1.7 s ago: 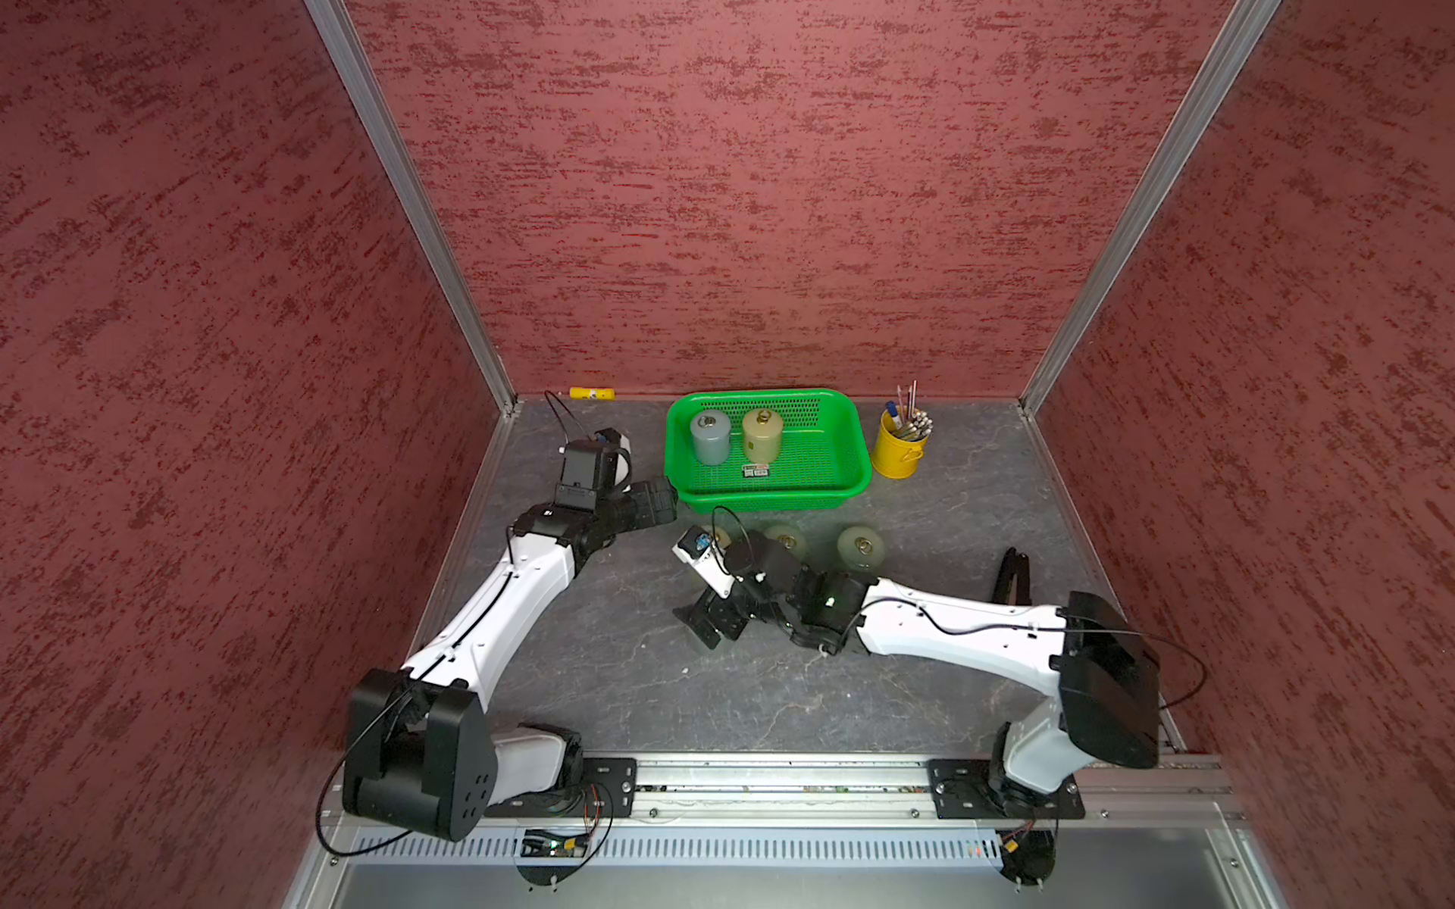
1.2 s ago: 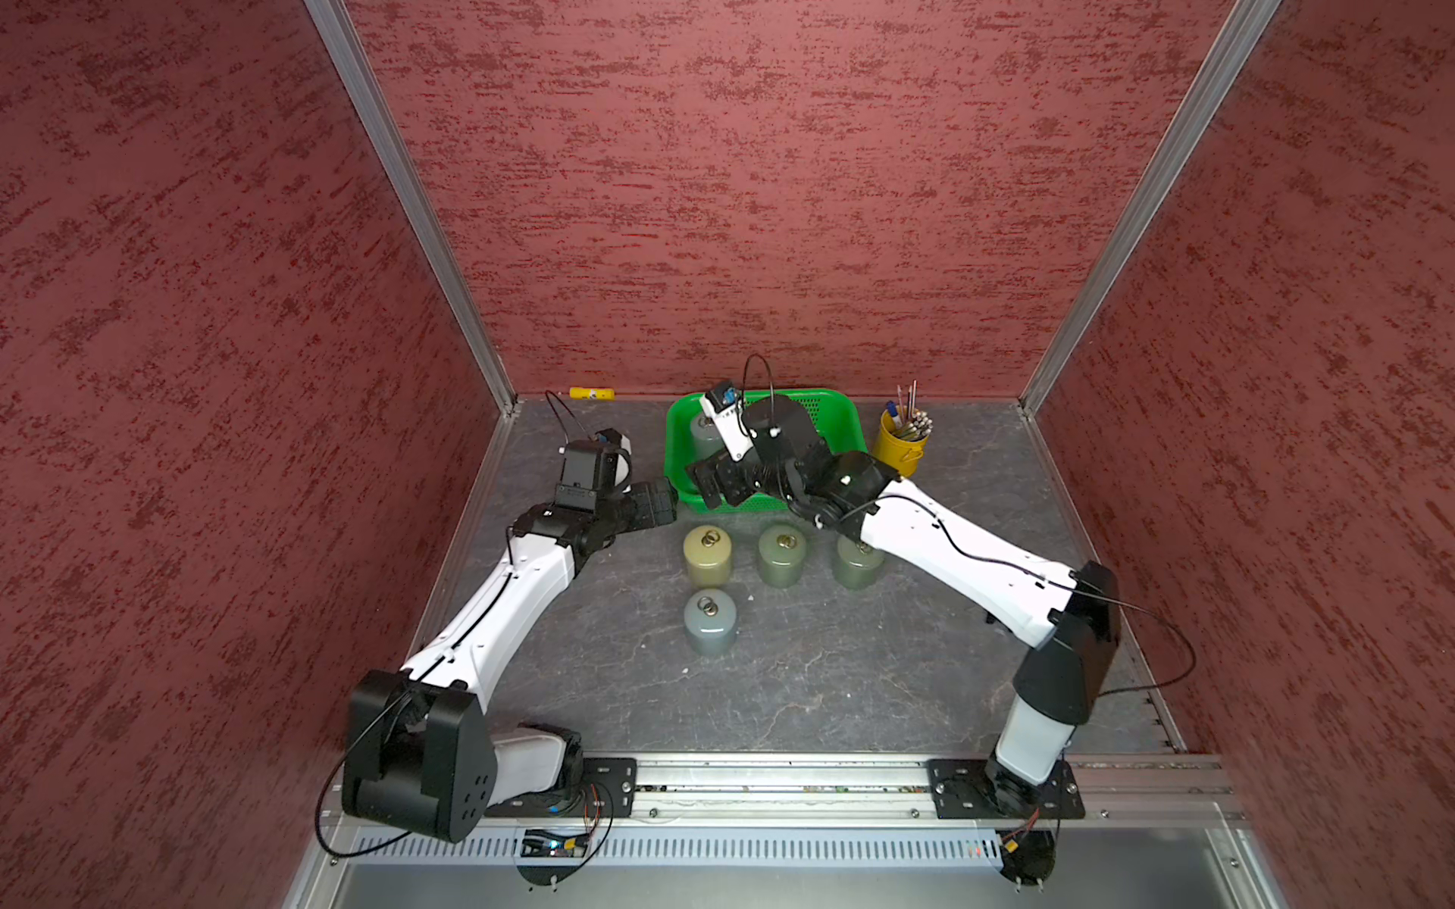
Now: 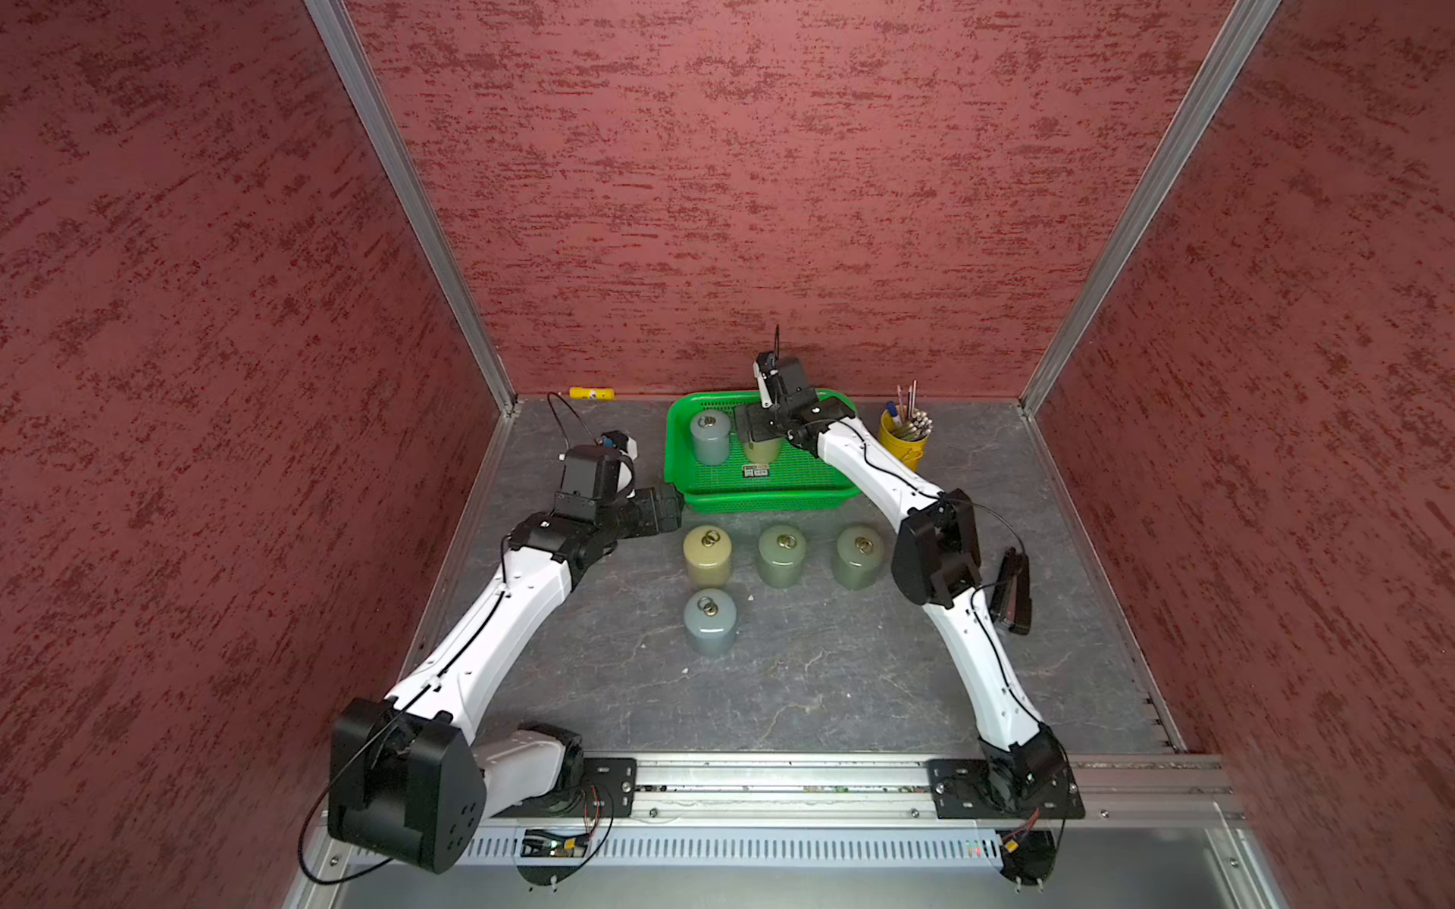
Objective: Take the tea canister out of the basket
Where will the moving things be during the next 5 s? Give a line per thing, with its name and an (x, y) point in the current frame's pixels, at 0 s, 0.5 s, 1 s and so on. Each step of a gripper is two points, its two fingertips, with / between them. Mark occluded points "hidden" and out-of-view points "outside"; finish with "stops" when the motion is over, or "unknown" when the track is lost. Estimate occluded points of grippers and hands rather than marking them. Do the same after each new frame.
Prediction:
beige tea canister: (762, 436) (762, 436) (762, 436) (762, 436) (765, 442) (774, 458) (782, 456) (785, 464) (791, 564) (793, 604) (791, 617)
robot's left gripper: (629, 507)/(682, 500) (629, 513)/(681, 506) (629, 517)/(681, 511) (629, 517)/(682, 510) (629, 517)/(682, 510) (629, 517)/(682, 510) (630, 517)/(683, 510) (633, 517)/(686, 511) (649, 516)/(701, 513) stops
robot's right gripper: (741, 418)/(786, 409) (741, 421)/(786, 412) (745, 427)/(788, 418) (747, 430)/(788, 421) (748, 431)/(785, 423) (757, 449)/(794, 440) (764, 447)/(803, 435) (761, 471)/(801, 448) (776, 580)/(808, 544) (777, 623)/(808, 585) (772, 633)/(803, 597)

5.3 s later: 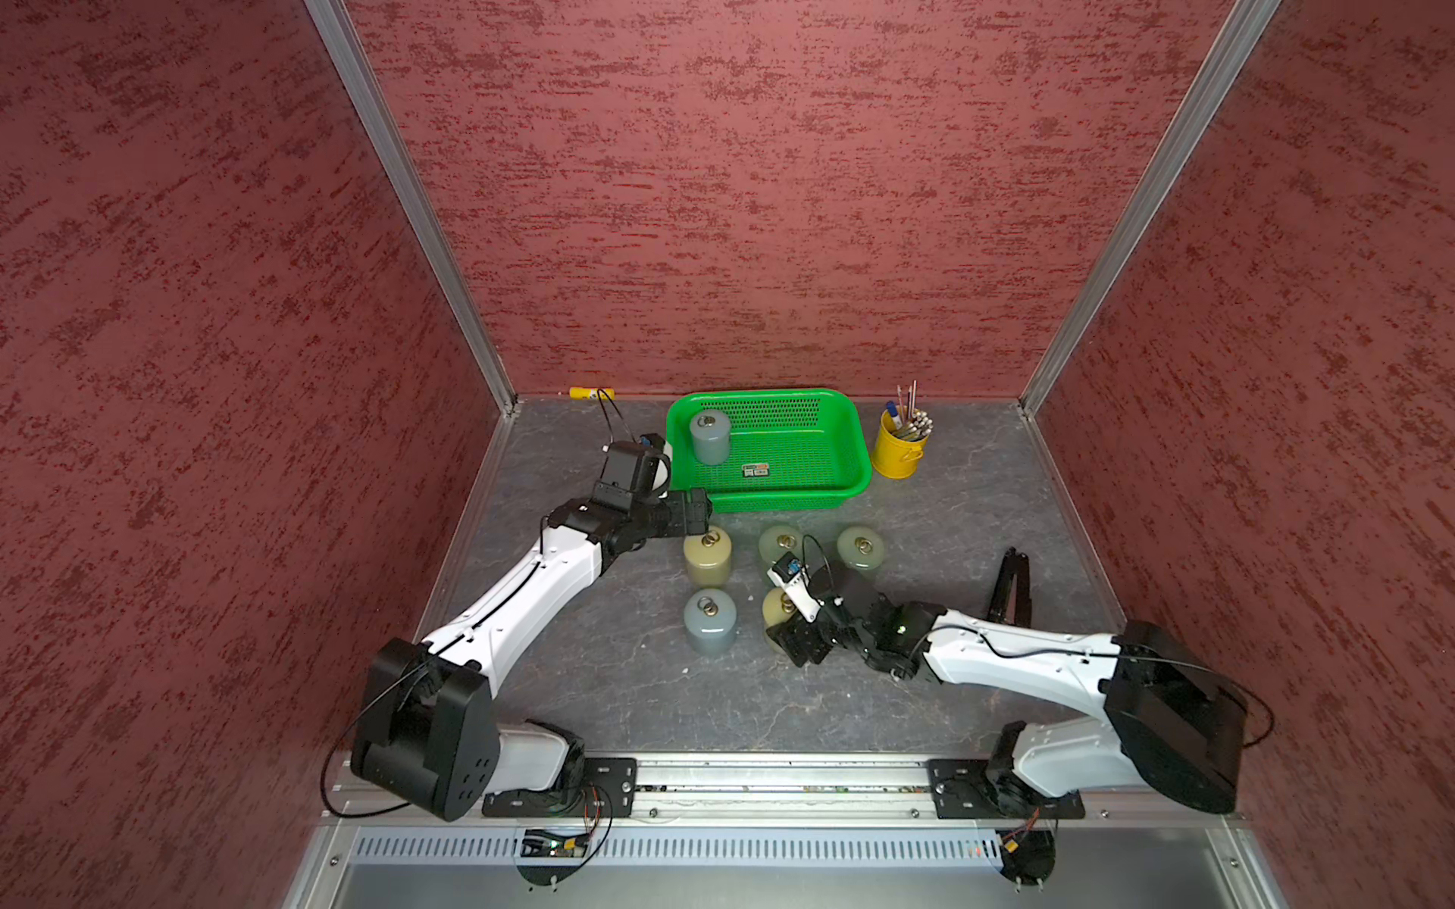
robot's left gripper: (658, 511)/(710, 508) (658, 511)/(710, 508) (659, 504)/(712, 502) (680, 445)/(732, 446) (685, 422)/(733, 428) (689, 422)/(734, 430) (685, 423)/(730, 430) (693, 428)/(736, 437) (694, 428)/(732, 437) (703, 429)/(740, 439) (717, 426)/(756, 438)
robot's right gripper: (768, 635)/(800, 599) (766, 635)/(798, 599) (758, 627)/(797, 586) (778, 591)/(825, 552) (773, 581)/(820, 543) (771, 582)/(818, 544) (766, 580)/(814, 543) (762, 581)/(810, 545) (758, 581)/(805, 545) (772, 528)/(826, 499) (798, 506)/(855, 485)

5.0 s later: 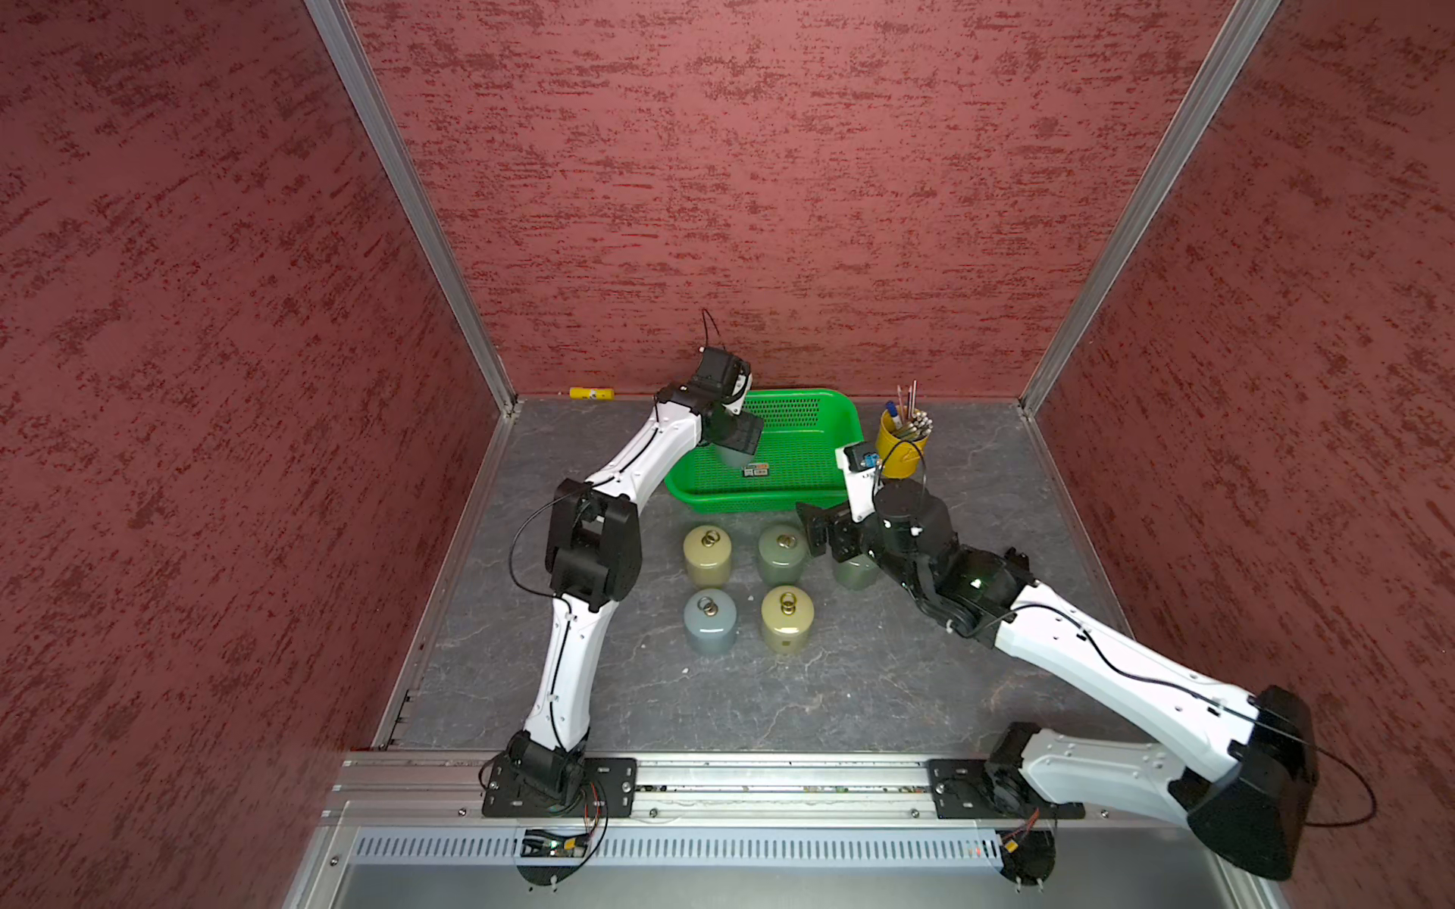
blue-grey tea canister: (734, 443) (773, 430) (843, 529) (875, 604) (875, 616) hidden hidden hidden (871, 614) stops
robot's left gripper: (717, 426)/(756, 438) (750, 417)/(792, 435) (821, 510)/(858, 546) (855, 588)/(889, 631) (857, 596)/(892, 637) (852, 596)/(888, 635) (858, 583)/(901, 629) (856, 569)/(901, 614) (725, 455)/(784, 472) (559, 498)/(617, 488) (552, 513)/(606, 503)
robot's right gripper: (798, 506)/(855, 485) (858, 459)/(920, 455) (904, 444)/(963, 453) (903, 444)/(960, 455) (902, 453)/(958, 464) (900, 454)/(956, 465) (897, 457)/(952, 467) (899, 456)/(954, 466) (923, 443)/(983, 451) (973, 458)/(1035, 476) (972, 481)/(1031, 500)

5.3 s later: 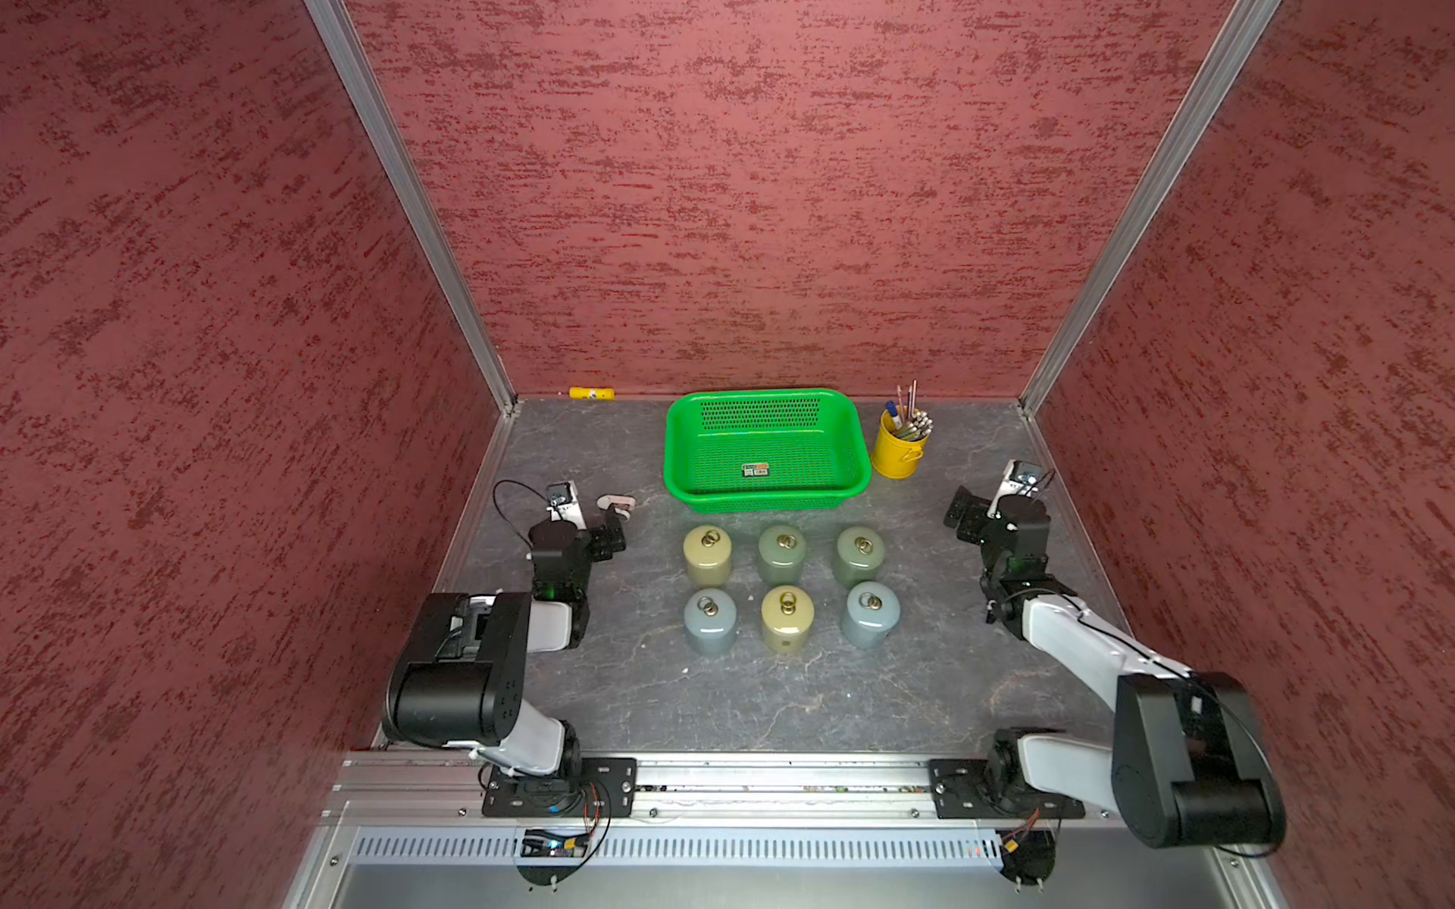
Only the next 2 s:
robot's right gripper: (961, 490)/(1017, 506) (953, 488)/(1009, 501) (945, 512)/(1001, 523) (938, 512)/(993, 520) (934, 501)/(988, 506)

